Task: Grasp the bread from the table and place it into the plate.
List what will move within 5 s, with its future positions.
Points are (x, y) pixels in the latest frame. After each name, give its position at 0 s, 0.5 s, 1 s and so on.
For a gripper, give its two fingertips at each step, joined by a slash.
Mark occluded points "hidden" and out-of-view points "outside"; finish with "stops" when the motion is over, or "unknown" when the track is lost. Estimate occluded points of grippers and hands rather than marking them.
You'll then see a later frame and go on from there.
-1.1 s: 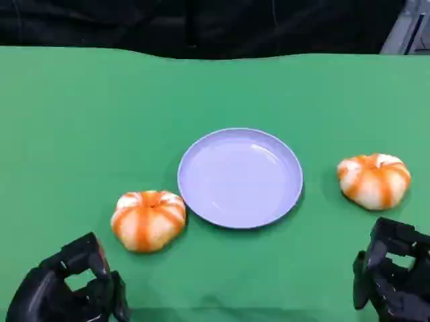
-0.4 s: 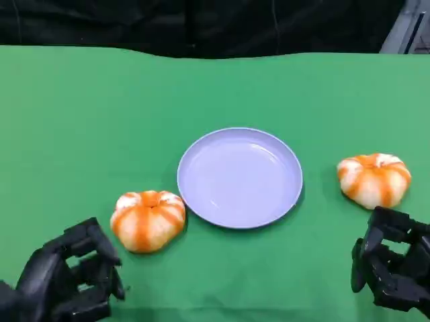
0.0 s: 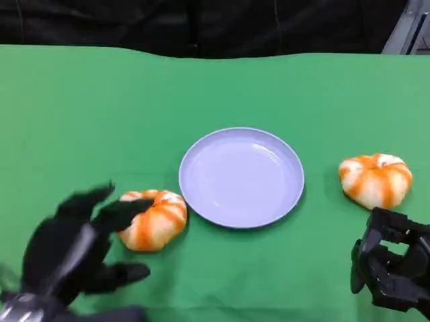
orange-striped bread bun: (148, 221) (149, 218) (150, 215) (149, 215) (148, 218) (151, 208) (173, 164) (191, 168) (208, 181) (218, 187) (218, 187)
left gripper: (148, 271)/(152, 202) (158, 248)/(158, 176) (172, 249)/(163, 182) (171, 248)/(161, 184) (165, 243)/(160, 196) (168, 230)/(162, 196) (185, 189)/(182, 152) (199, 190)/(205, 141) (213, 199)/(229, 136) (220, 200)/(233, 126) (198, 229)/(193, 161)
right gripper: (355, 291)/(361, 256) (357, 289)/(363, 254) (357, 291)/(363, 255) (357, 292)/(363, 256) (357, 294)/(363, 258) (356, 295)/(363, 259) (357, 295)/(363, 260) (356, 298)/(363, 262) (354, 301)/(361, 265) stops

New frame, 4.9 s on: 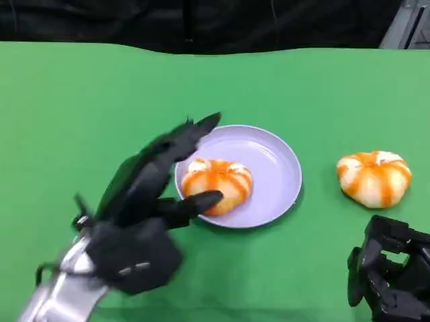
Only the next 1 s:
left gripper: (221, 195)/(219, 115) (133, 321)/(121, 285) (125, 311)/(104, 274)
right gripper: (353, 304)/(361, 268) (355, 297)/(362, 262) (364, 296)/(370, 260)

